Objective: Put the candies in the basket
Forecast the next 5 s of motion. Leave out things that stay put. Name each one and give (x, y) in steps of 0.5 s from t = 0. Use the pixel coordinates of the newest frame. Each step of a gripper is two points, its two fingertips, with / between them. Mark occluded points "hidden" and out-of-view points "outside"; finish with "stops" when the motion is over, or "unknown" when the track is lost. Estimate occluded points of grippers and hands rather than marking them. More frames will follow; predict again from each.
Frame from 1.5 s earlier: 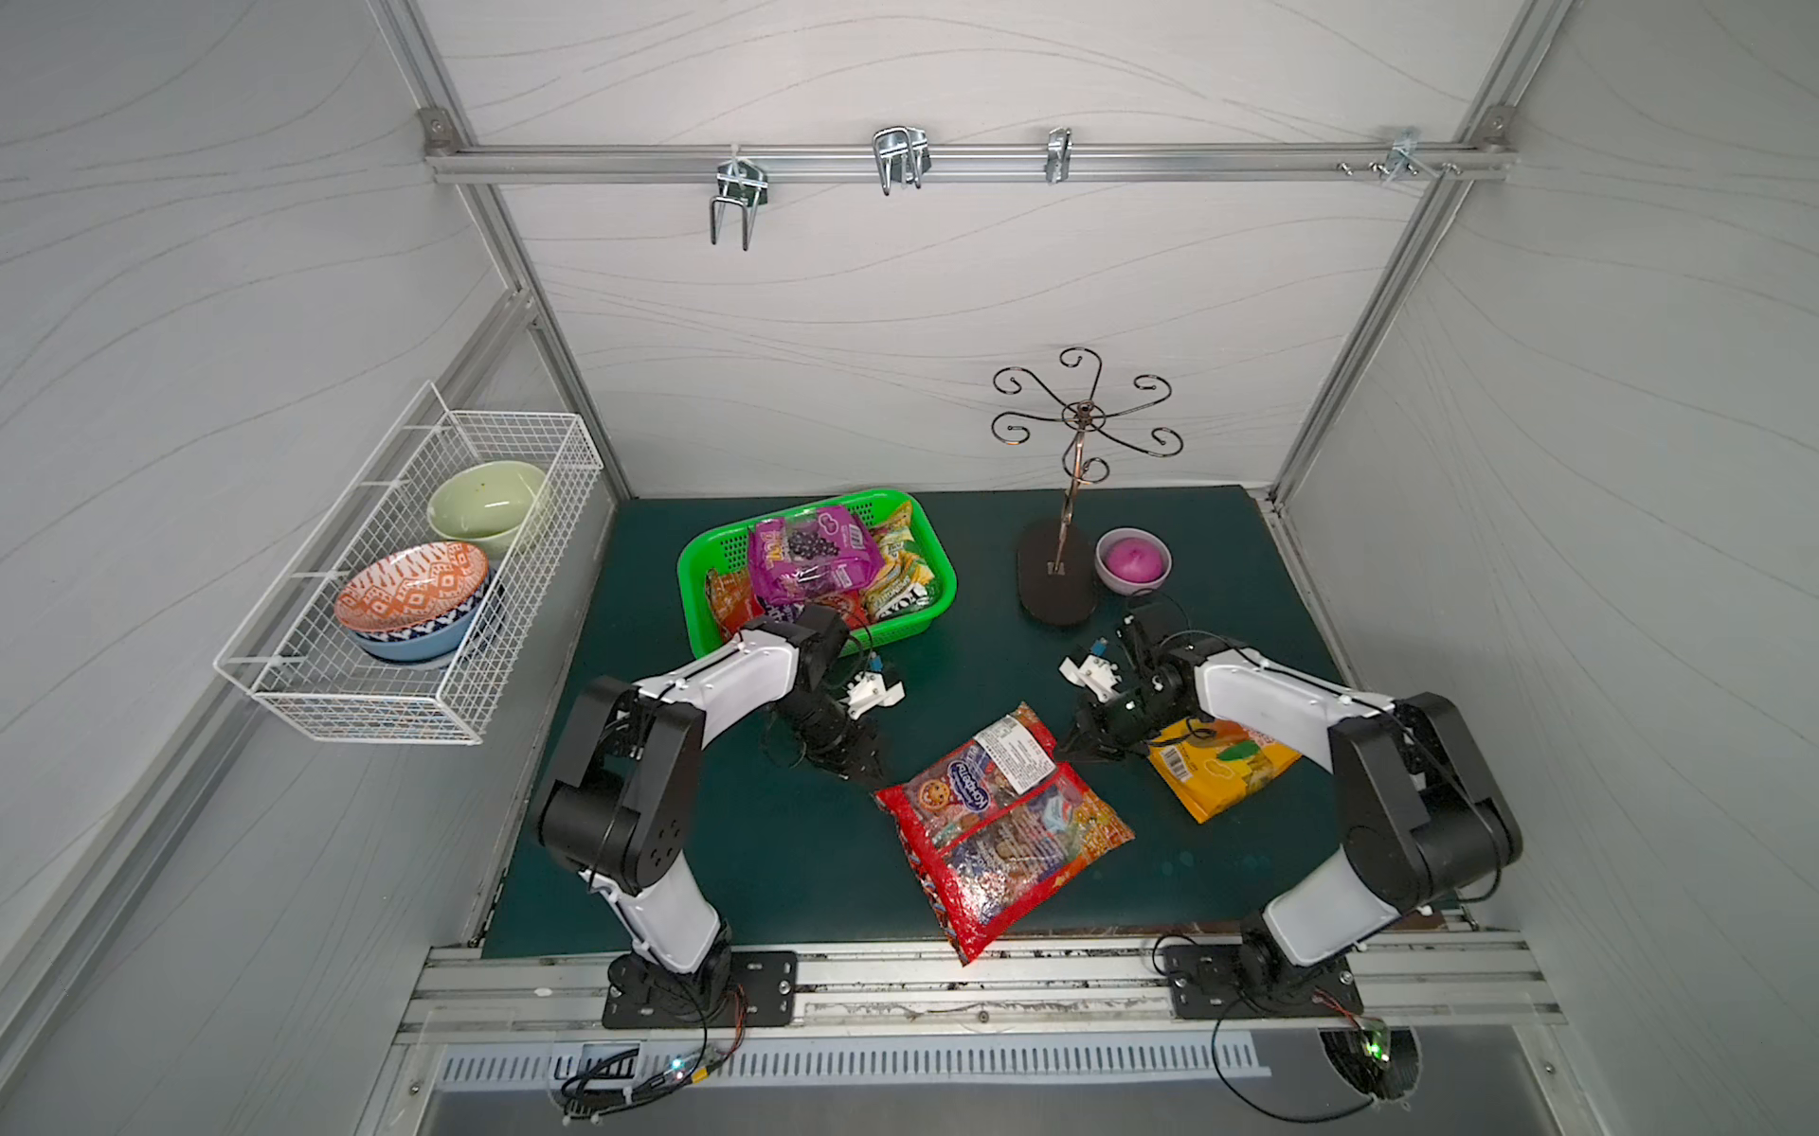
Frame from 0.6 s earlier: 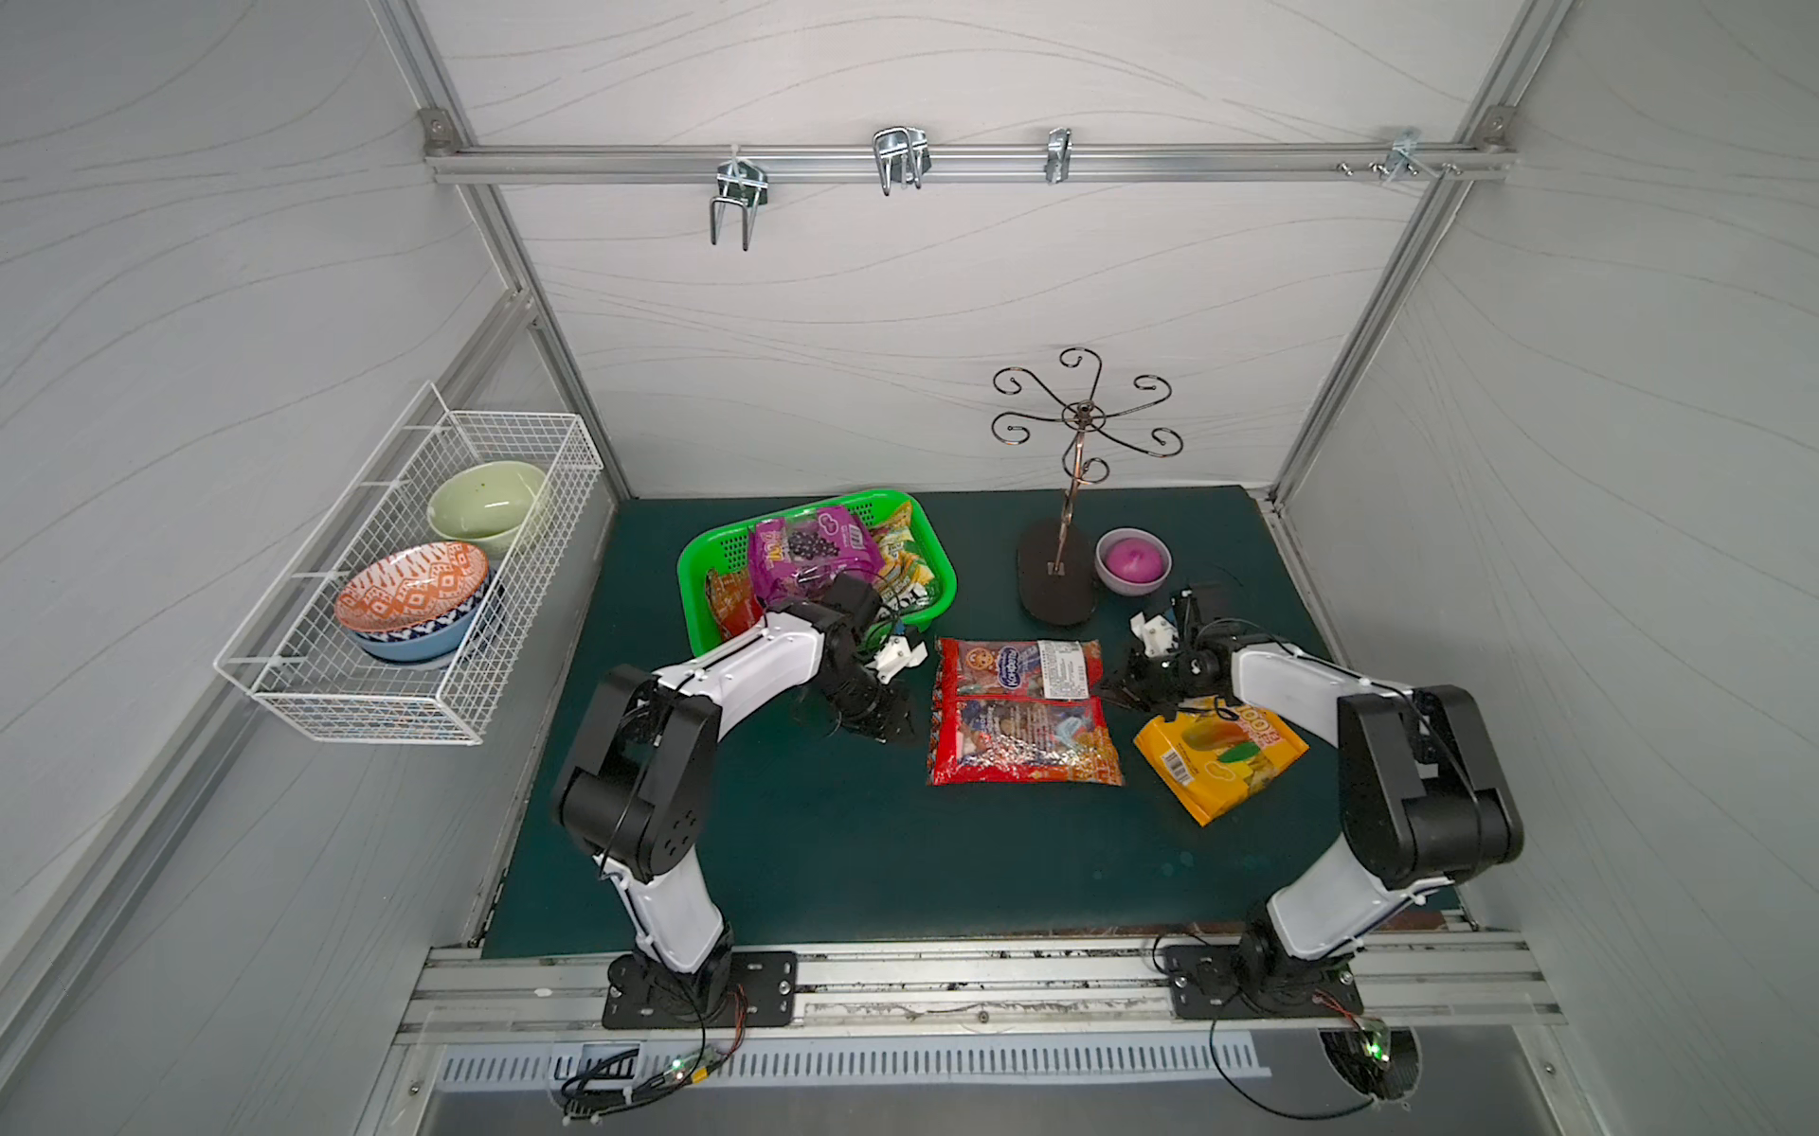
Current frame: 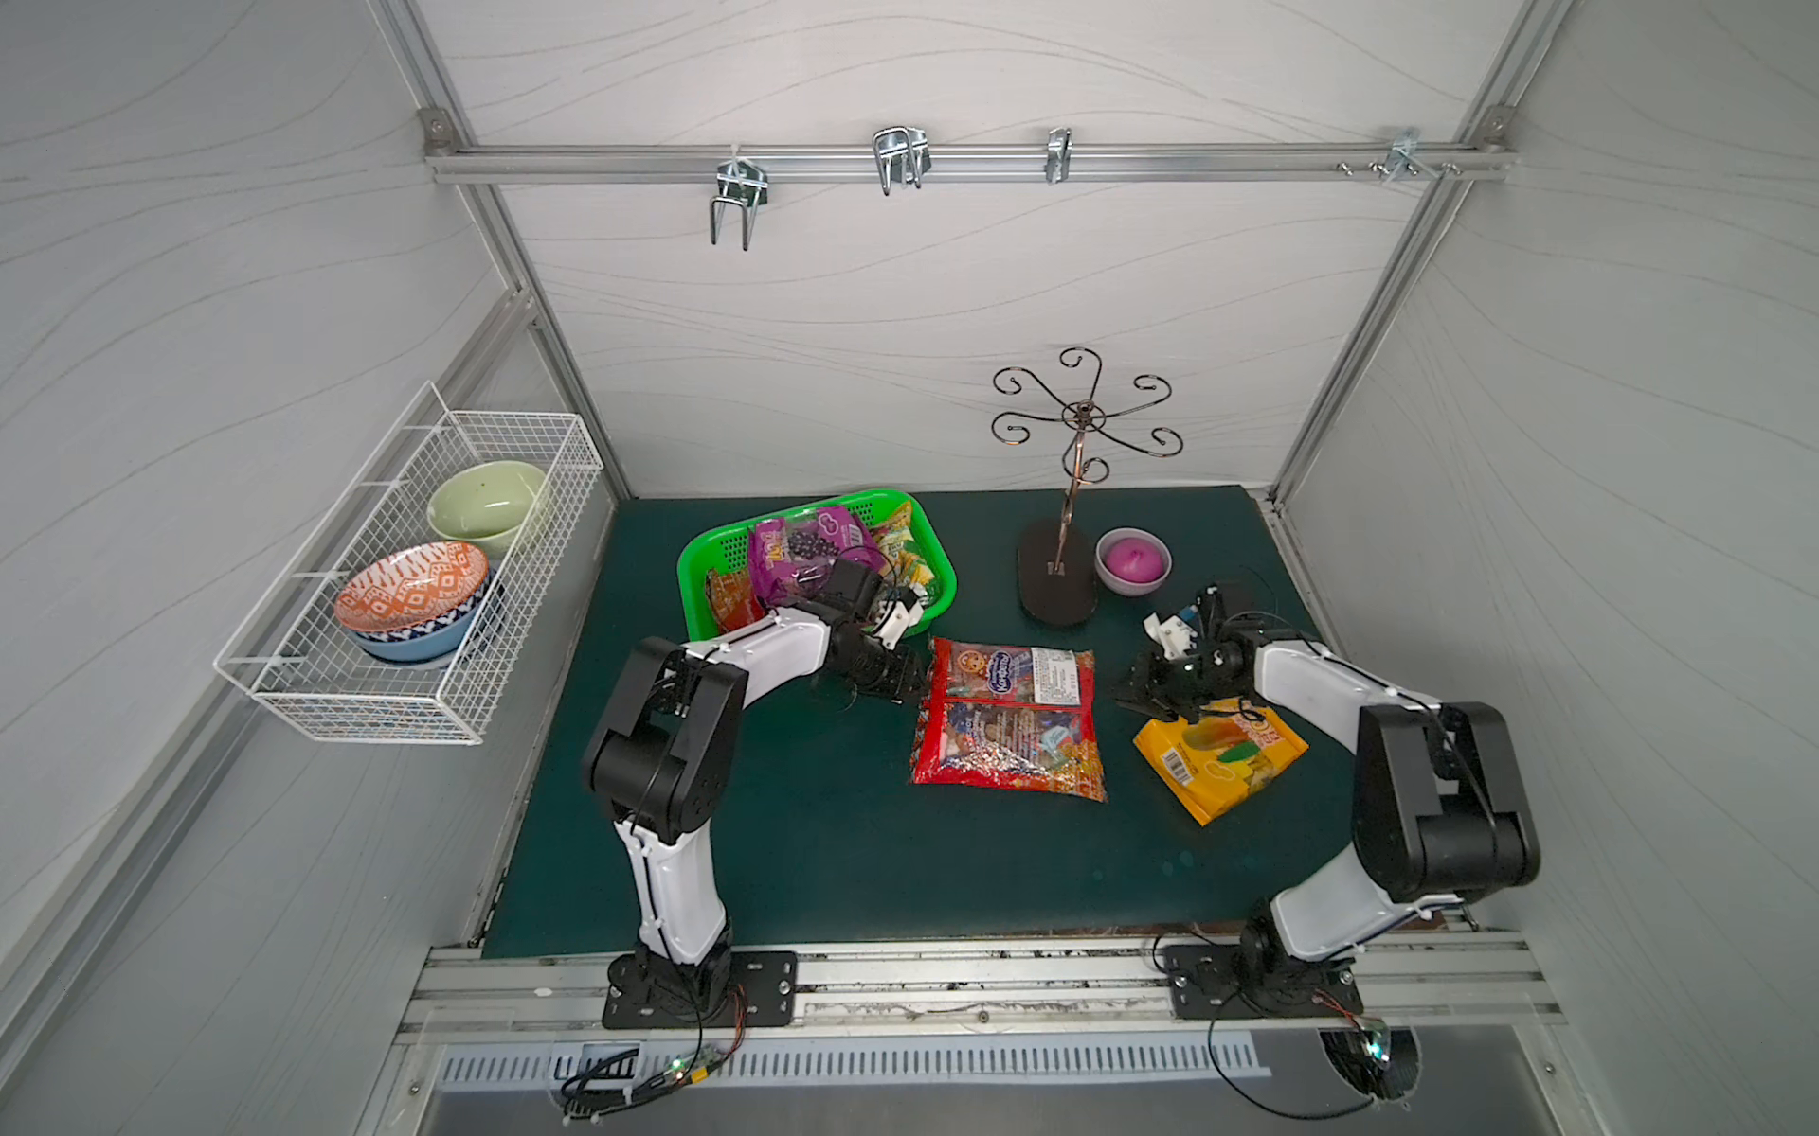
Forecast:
red candy bag: (1009, 719) (1009, 719) (1009, 719) (1009, 719) (1009, 719) (1009, 719) (1009, 719) (1010, 719) (1011, 719) (989, 707) (969, 704)
robot's left gripper: (914, 687)/(930, 690) (927, 680)/(940, 683) (932, 680)/(947, 681) (940, 679)/(949, 678) (940, 678)/(940, 678) (919, 690)/(919, 690) (919, 713)/(931, 714) (928, 704)/(937, 705) (936, 703)/(936, 703) (918, 672)/(918, 672) (902, 667)/(902, 667)
robot's right gripper: (1100, 693)/(1110, 700) (1101, 695)/(1111, 702) (1095, 692)/(1108, 701) (1084, 696)/(1096, 707) (1102, 698)/(1116, 709) (1083, 703)/(1100, 713) (1086, 691)/(1104, 700) (1086, 690)/(1104, 699) (1087, 689)/(1105, 697) (1071, 694)/(1089, 708) (1049, 711)/(1067, 727)

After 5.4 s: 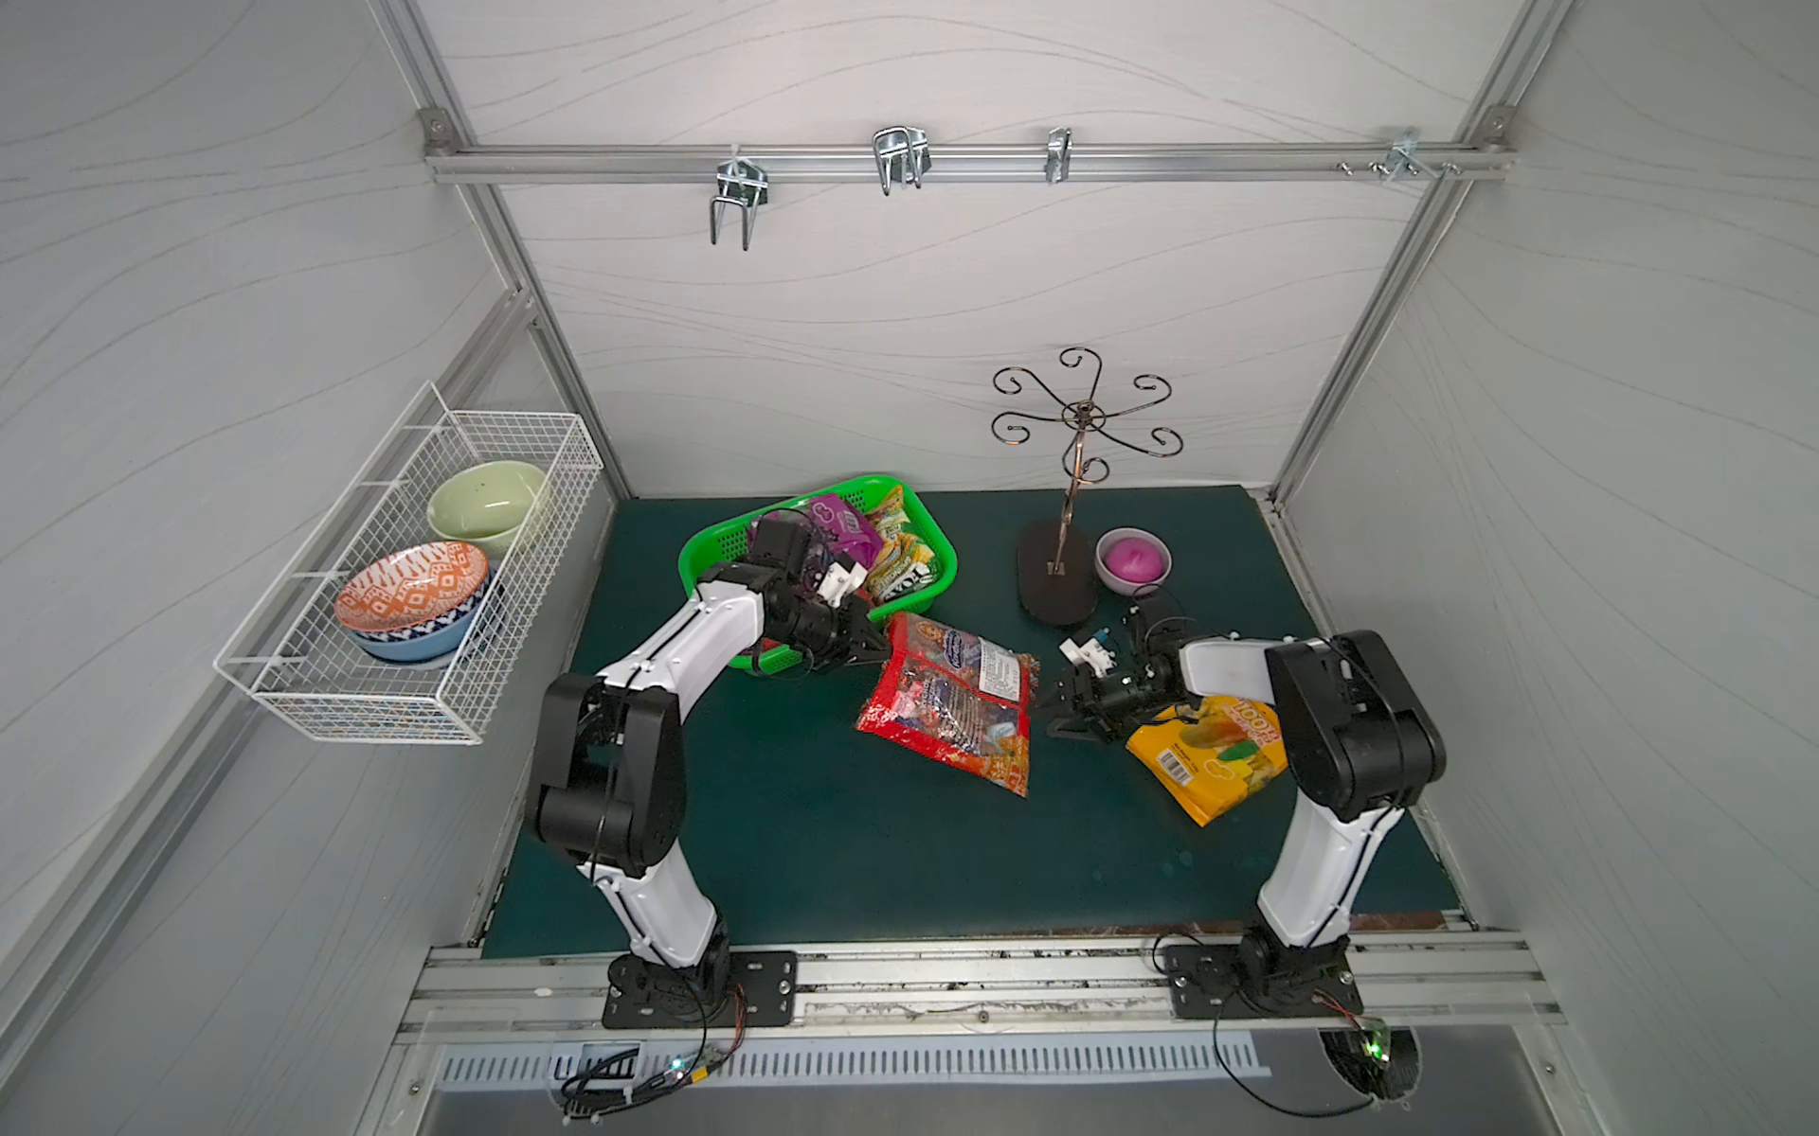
red candy bag: (952, 701) (946, 701) (944, 699) (941, 665) (901, 579) (830, 574) (809, 571) stops
robot's left gripper: (893, 650)/(893, 650) (892, 642)/(892, 642) (890, 643)/(890, 643) (883, 616)/(883, 616) (820, 565)/(820, 565) (749, 570)/(749, 570) (729, 569)/(729, 569) (726, 552)/(726, 552) (724, 584)/(724, 584) stops
robot's right gripper: (1028, 715)/(1044, 731) (1008, 716)/(1020, 730) (1006, 719)/(1006, 719) (1009, 683)/(1009, 683) (973, 579)/(974, 579) (901, 566)/(901, 566) (870, 552)/(870, 552) (864, 532)/(864, 532) (855, 546)/(855, 545) (868, 558)/(879, 557) (896, 531)/(908, 527)

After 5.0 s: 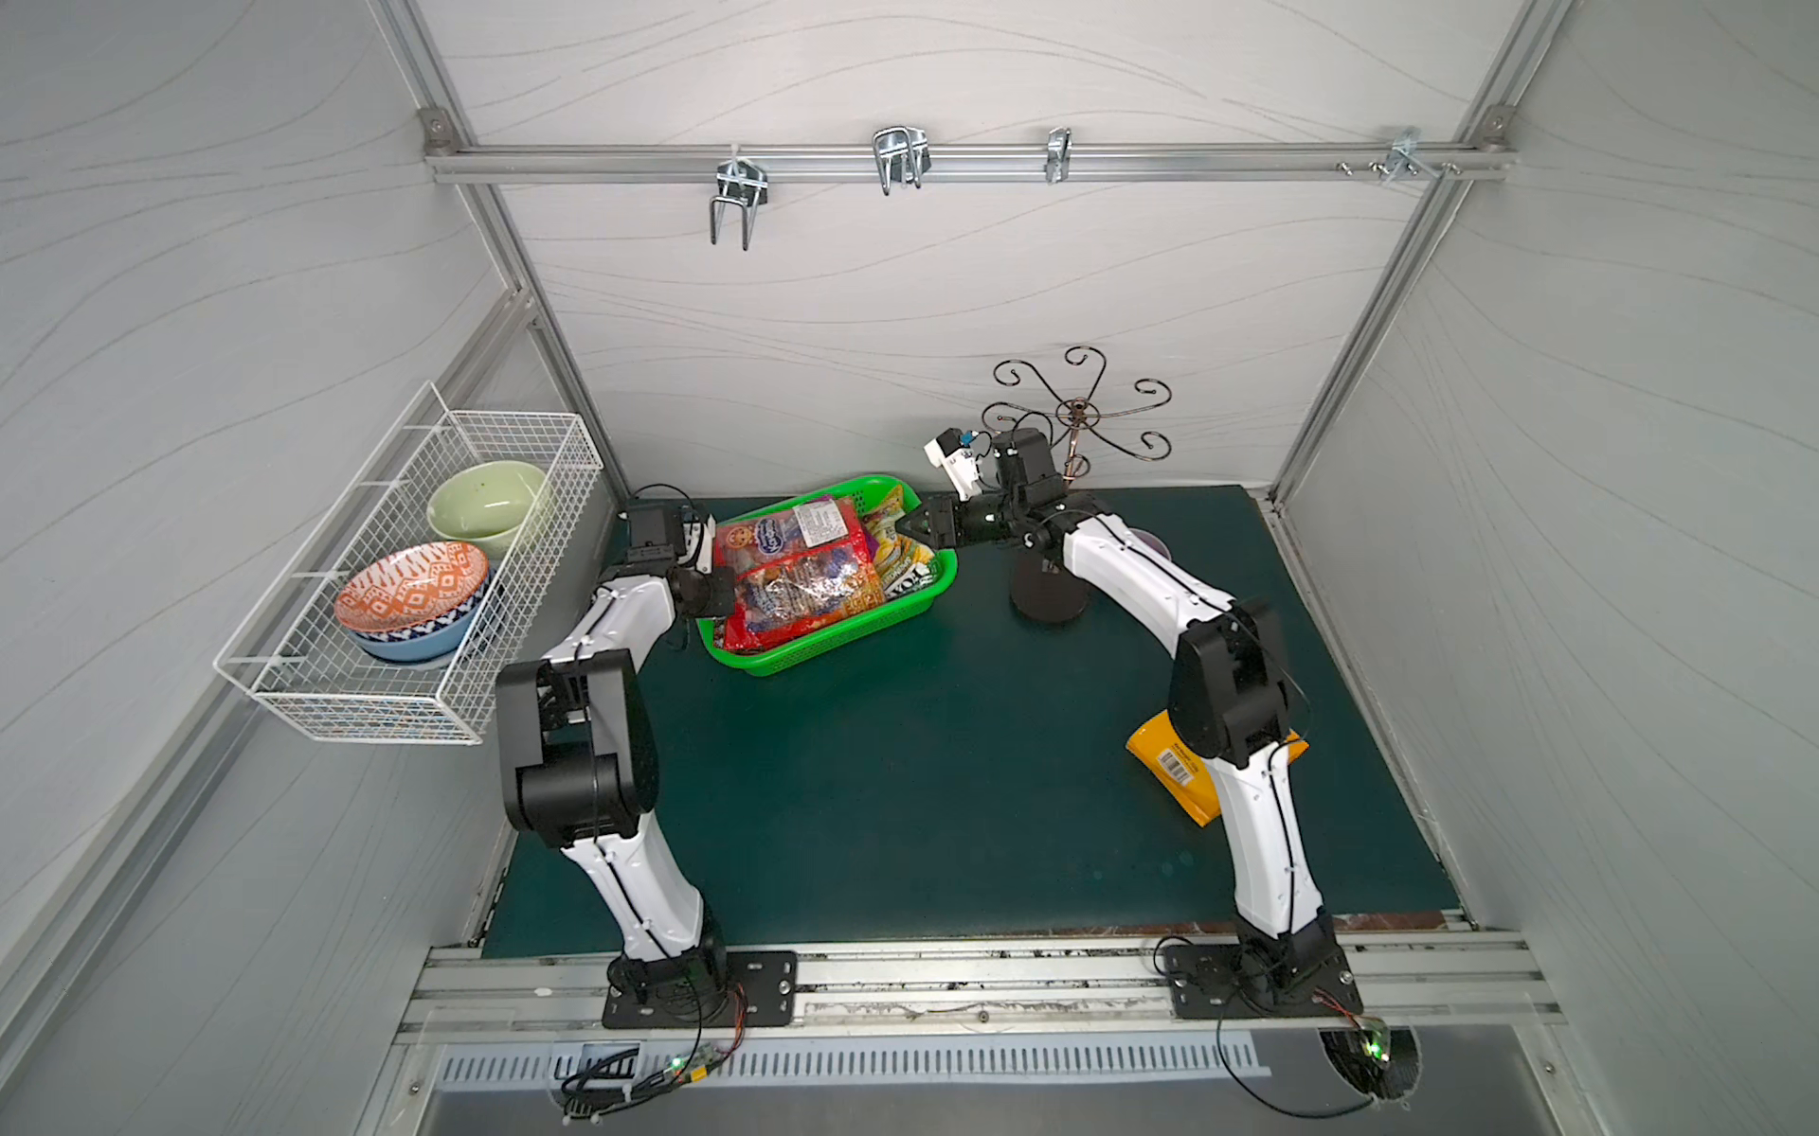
yellow candy bag: (1216, 750) (1216, 750) (1216, 750) (1216, 750) (1214, 750) (1161, 772) (1132, 796) (1128, 801) (1128, 801) (1124, 799) (1091, 782)
robot's left gripper: (717, 593)/(717, 593) (705, 576)/(711, 576) (751, 601)/(756, 602) (762, 644)/(765, 645) (751, 642)/(753, 642) (775, 602)/(778, 603) (892, 680)/(895, 682) (950, 727)/(953, 730) (951, 725)/(955, 728) (952, 726)/(956, 729) (932, 718)/(936, 722)
robot's right gripper: (896, 531)/(908, 527) (887, 569)/(900, 563) (935, 597)/(982, 570) (1145, 628)/(1208, 644) (1226, 657)/(1274, 703) (1137, 681)/(1185, 716) (1150, 713)/(1214, 747) (1187, 749)/(1224, 773) (1167, 756)/(1198, 774) (1167, 762)/(1167, 762) (1137, 746)/(1137, 746)

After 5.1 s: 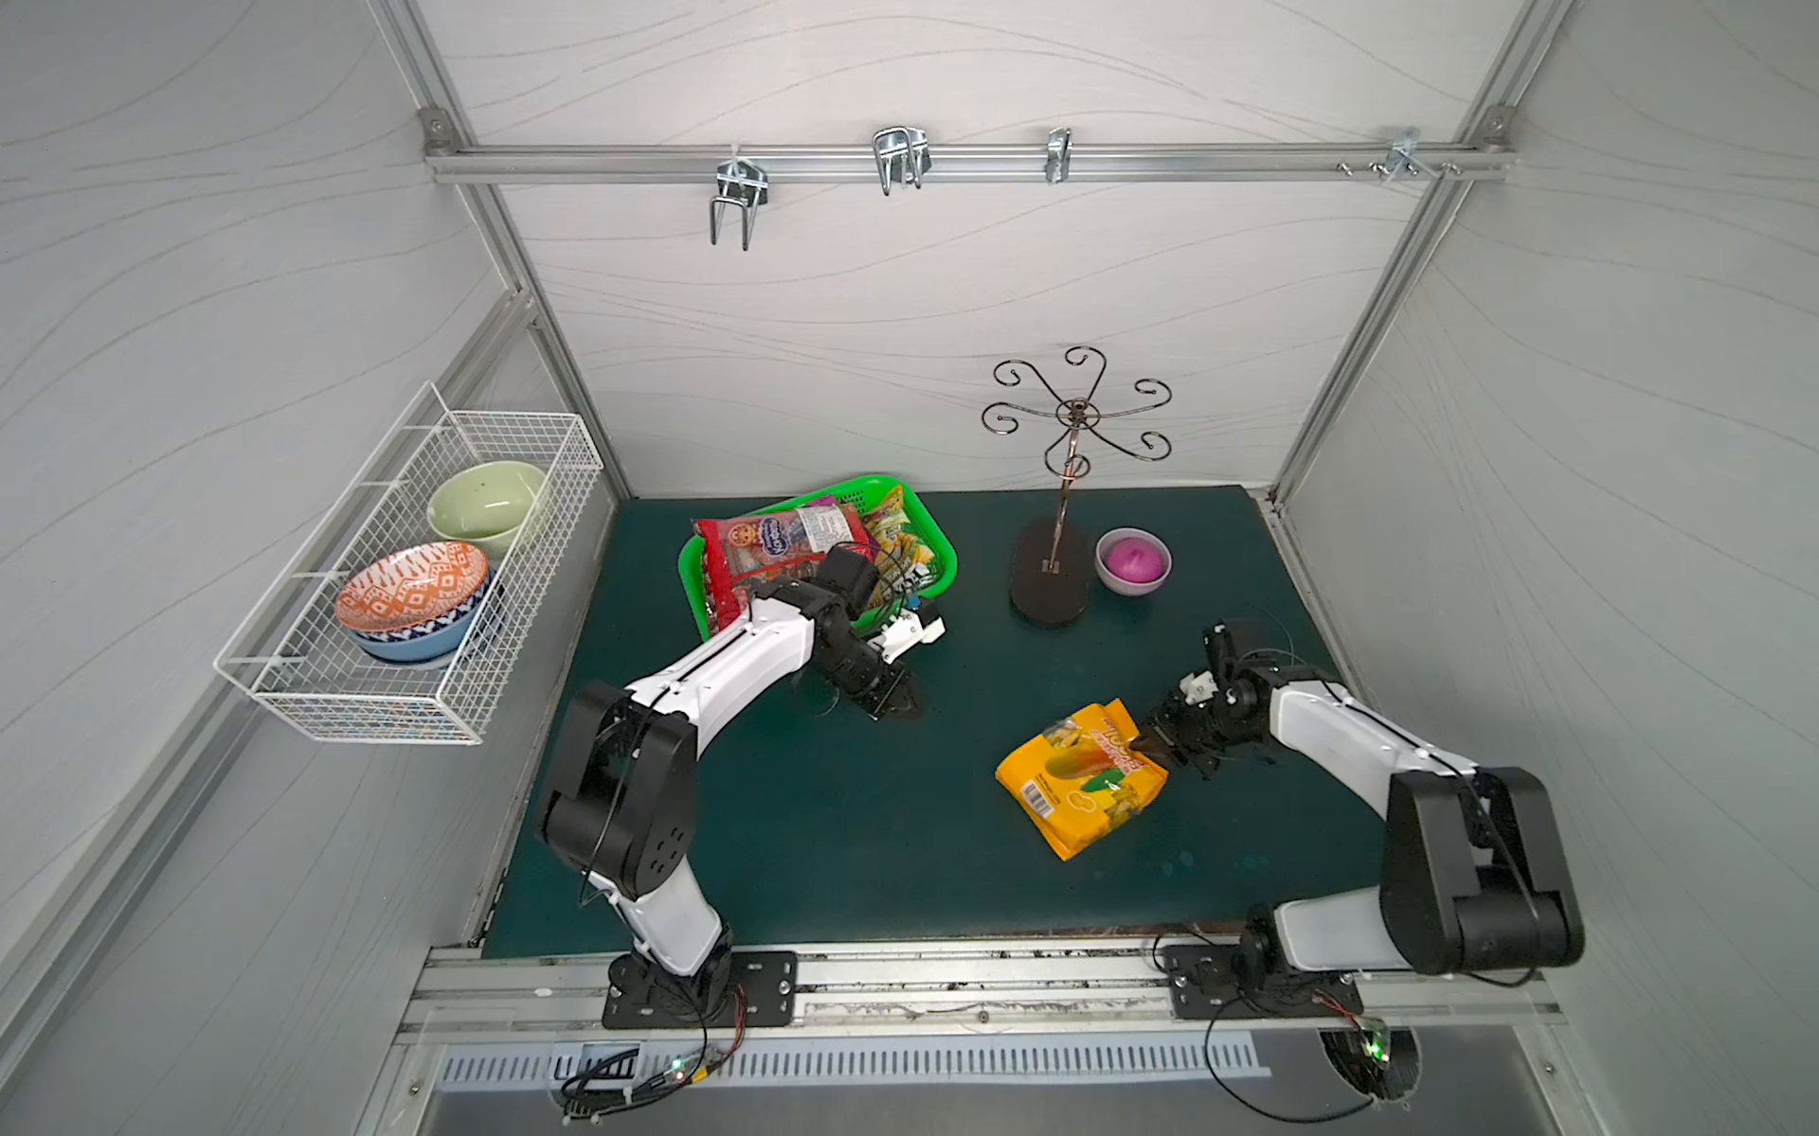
yellow candy bag: (1083, 778) (1014, 751) (1037, 736) (1060, 738) (1065, 737) (1070, 734) (1073, 731) (1077, 727) stops
robot's left gripper: (919, 709)/(923, 712) (878, 696)/(884, 700) (896, 723)/(909, 730) (951, 707)/(967, 711) (975, 726)/(992, 724) (991, 719)/(1006, 715) (1005, 710)/(1019, 704) (1022, 699)/(1032, 692) (1023, 693)/(1032, 684) (1035, 684)/(1039, 679) (1038, 677)/(1039, 675)
robot's right gripper: (1126, 747)/(1126, 747) (1058, 730)/(1058, 730) (1106, 740)/(1106, 740) (1114, 736)/(1131, 745) (1116, 746)/(1116, 746) (1126, 748)/(1126, 748) stops

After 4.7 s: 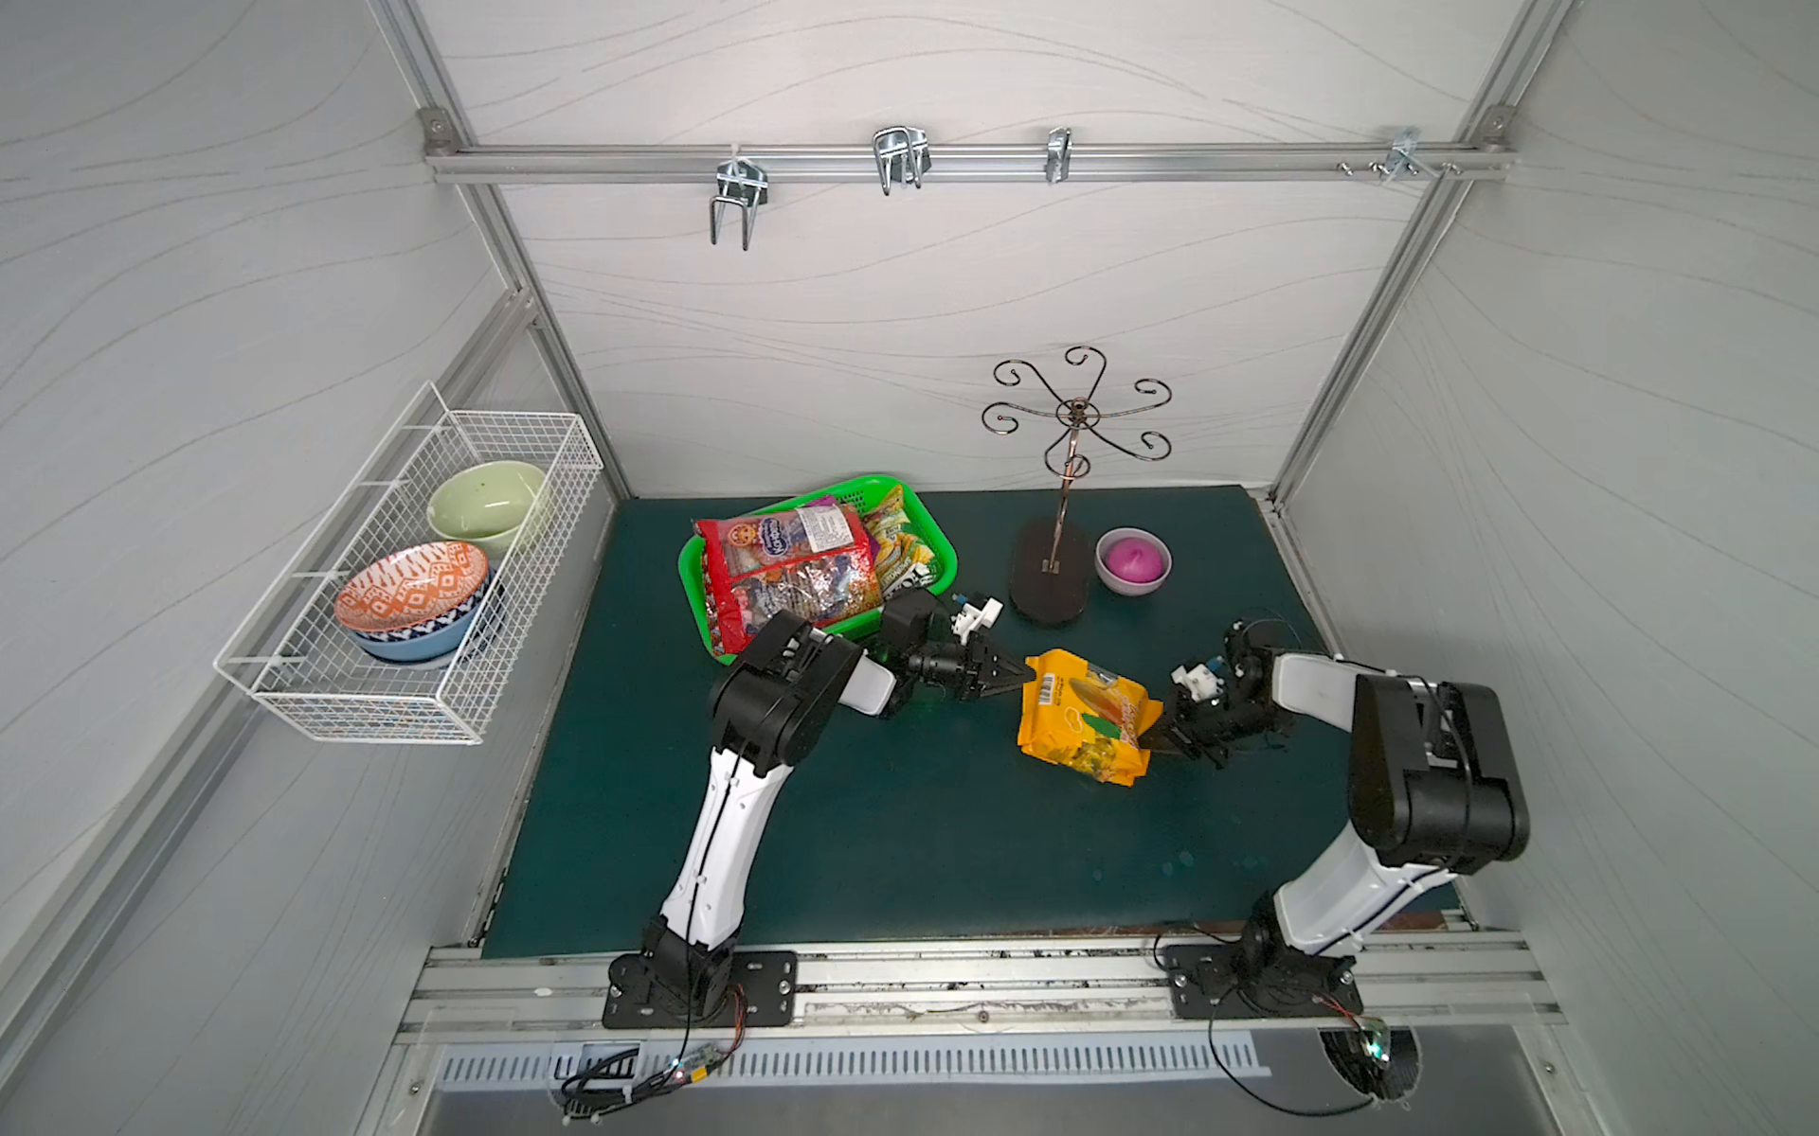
yellow candy bag: (1088, 716) (1086, 718) (1086, 700) (1036, 623) (948, 587) (889, 563) (868, 559) (853, 568) stops
robot's left gripper: (1037, 679)/(1039, 677) (1039, 679)/(1040, 677) (1035, 675)/(1035, 675) (985, 590)/(985, 590) (880, 561)/(880, 561) (826, 552)/(826, 552) (812, 552)/(812, 552) (796, 561)/(796, 561) (787, 566)/(787, 566) (785, 565)/(785, 565) (766, 559)/(773, 559)
robot's right gripper: (1135, 742)/(1135, 742) (1134, 740)/(1134, 740) (1138, 720)/(1138, 720) (1098, 633)/(1098, 633) (996, 583)/(996, 583) (930, 545)/(930, 545) (914, 537)/(914, 537) (899, 554)/(899, 554) (894, 555)/(894, 555) (894, 554)/(897, 552) (902, 547)/(914, 542)

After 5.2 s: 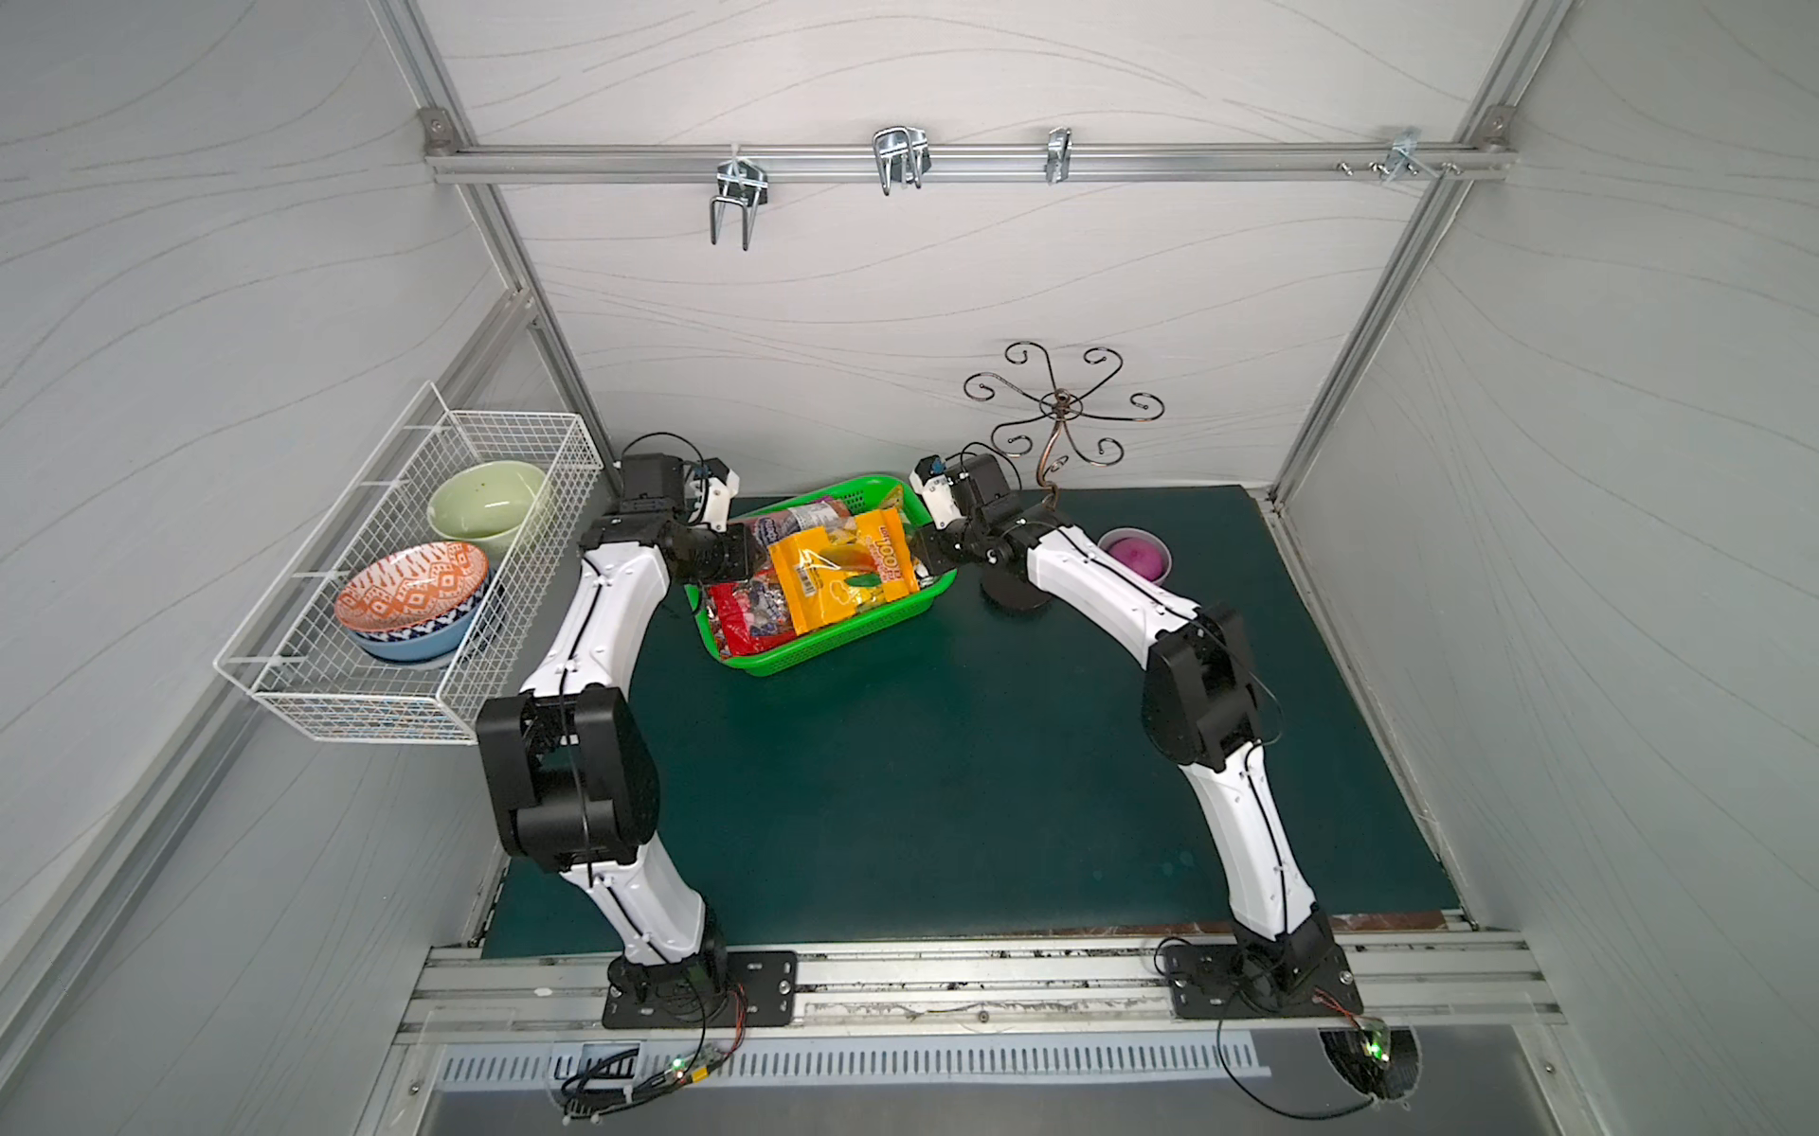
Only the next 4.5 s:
red candy bag: (787, 577) (787, 577) (790, 577) (794, 584) (808, 606) (855, 669) (885, 706) stops
yellow candy bag: (844, 568) (844, 568) (844, 568) (850, 580) (868, 611) (917, 685) (952, 728) stops
green plastic basket: (819, 571) (819, 571) (819, 571) (823, 581) (841, 606) (895, 669) (929, 706) stops
robot's left gripper: (754, 557)/(766, 556) (728, 590)/(751, 591) (712, 601)/(737, 603) (703, 611)/(729, 613) (702, 613)/(727, 615) (702, 595)/(727, 597) (714, 617)/(743, 615) (700, 645)/(764, 634) (710, 634)/(775, 629) (701, 655)/(767, 647)
robot's right gripper: (906, 551)/(921, 544) (937, 557)/(959, 547) (933, 556)/(951, 549) (931, 558)/(939, 556) (959, 609)/(968, 608) (1022, 695)/(1031, 694) (1071, 751)/(1102, 749) (1145, 643)/(1220, 650) (1170, 648)/(1235, 652) (1126, 665)/(1184, 653)

